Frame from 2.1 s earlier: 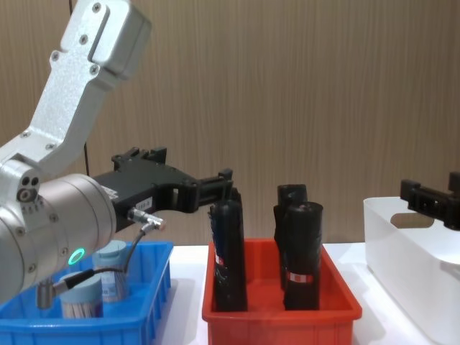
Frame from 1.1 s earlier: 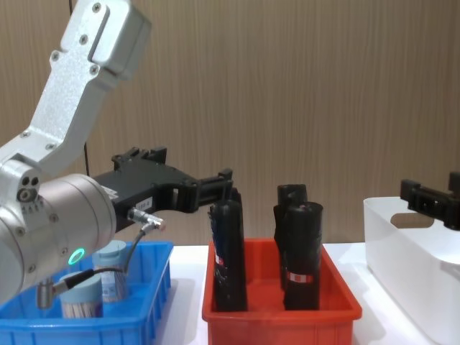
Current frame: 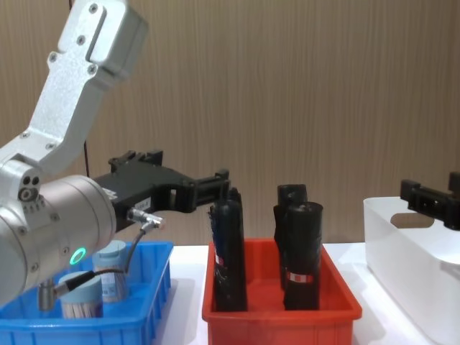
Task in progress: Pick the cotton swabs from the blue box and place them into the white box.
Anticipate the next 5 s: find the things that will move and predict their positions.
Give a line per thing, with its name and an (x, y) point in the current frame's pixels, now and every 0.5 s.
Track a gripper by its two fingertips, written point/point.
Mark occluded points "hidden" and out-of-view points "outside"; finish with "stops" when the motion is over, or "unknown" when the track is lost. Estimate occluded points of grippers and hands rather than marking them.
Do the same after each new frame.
clear jar of wooden sticks with blue lid: (81, 298) (81, 298) (81, 298) (81, 298) (81, 298) (81, 298) (83, 298) (87, 297) (91, 297) (88, 278) (86, 256)
left gripper: (158, 157)/(224, 178) (116, 180)/(187, 191) (91, 204)/(158, 213) (65, 228)/(128, 235) (45, 249)/(104, 254) (45, 256)/(102, 260) (52, 262)/(102, 267) (71, 270)/(106, 273) (90, 277)/(111, 280) (86, 256)/(106, 259) (83, 229)/(103, 233)

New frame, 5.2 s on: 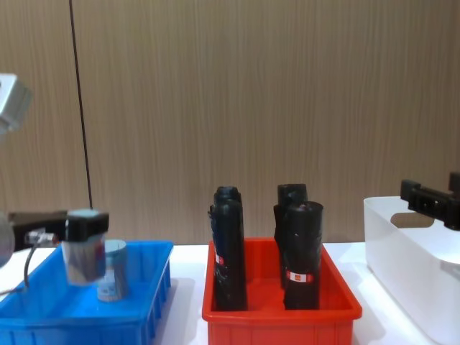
clear jar of wooden sticks with blue lid: (85, 247) (126, 193) (174, 155) (220, 142) (262, 141) (284, 140) (293, 138) (301, 136) stops
left gripper: (81, 218)/(101, 223) (118, 164)/(139, 167) (162, 125)/(182, 125) (207, 109)/(225, 106) (250, 102)/(264, 98) (270, 98)/(284, 94) (278, 96)/(293, 90) (284, 94)/(301, 87) stops
right gripper: (407, 190)/(454, 182) (407, 190)/(454, 182) (407, 190)/(454, 182) (407, 190)/(454, 182) (407, 190)/(454, 182) (406, 189)/(453, 180) (405, 188)/(450, 177) (403, 187)/(445, 173) (383, 178)/(419, 162) (354, 166)/(386, 149) (327, 162)/(354, 143)

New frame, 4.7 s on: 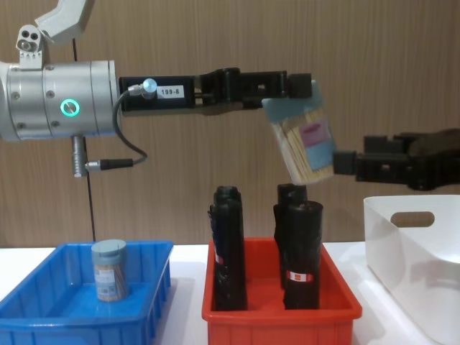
clear jar of wooden sticks with blue lid: (302, 135) (299, 135) (298, 136) (298, 137) (298, 136) (299, 136) (298, 136) (292, 138) (290, 139) stops
right gripper: (342, 162)/(372, 145) (318, 161)/(342, 142) (313, 158)/(335, 139) (314, 162)/(336, 142) (315, 164)/(336, 144) (310, 157)/(331, 139) (305, 155)/(326, 137) (295, 153)/(316, 136) (286, 151)/(308, 130) (283, 148)/(305, 126) (282, 146)/(304, 125)

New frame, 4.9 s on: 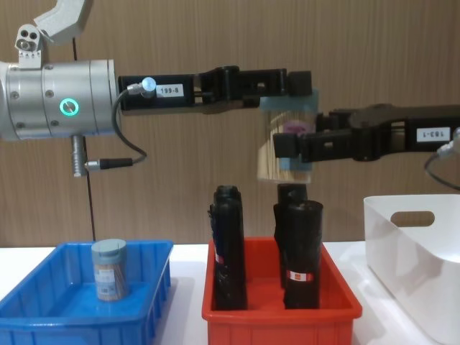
right gripper: (282, 145)/(304, 124) (280, 149)/(302, 130) (295, 164)/(320, 143) (315, 178)/(340, 157) (308, 175)/(333, 157) (302, 172)/(326, 156) (299, 166)/(321, 153) (295, 161)/(315, 150) (288, 157)/(306, 149) (282, 154)/(299, 148) (279, 153)/(294, 149)

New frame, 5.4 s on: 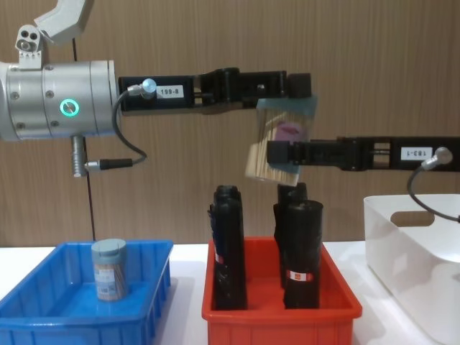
clear jar of wooden sticks with blue lid: (280, 139) (279, 138) (277, 136) (279, 137) (285, 144) (320, 171) (371, 188) (418, 180) (445, 175) hidden hidden
left gripper: (284, 93)/(300, 86) (284, 93)/(300, 85) (281, 96)/(303, 86) (277, 98)/(304, 84) (273, 99)/(305, 83) stops
right gripper: (277, 152)/(290, 149) (275, 151)/(288, 148) (274, 149)/(287, 146) (275, 150)/(288, 148) (280, 158)/(293, 155) (314, 187)/(328, 181) (362, 203)/(378, 195) (406, 194)/(424, 189) (433, 190)/(451, 185) outside outside

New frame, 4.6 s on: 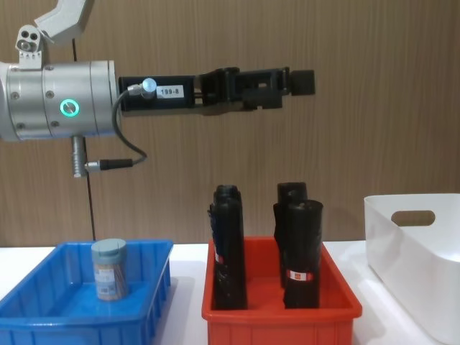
left gripper: (273, 99)/(305, 83) (273, 99)/(305, 83) (273, 101)/(305, 85) (263, 125)/(300, 124) (244, 149)/(290, 157) (224, 160)/(275, 175) (202, 163)/(259, 182) (179, 160)/(241, 182) (169, 157)/(233, 179) (162, 155)/(228, 177) (162, 155)/(228, 177)
right gripper: outside outside outside outside (445, 216)/(459, 210) (424, 215)/(459, 203) (409, 207)/(459, 196) (399, 193)/(459, 187) (398, 192)/(459, 187) (398, 199)/(458, 193) (396, 218)/(452, 209)

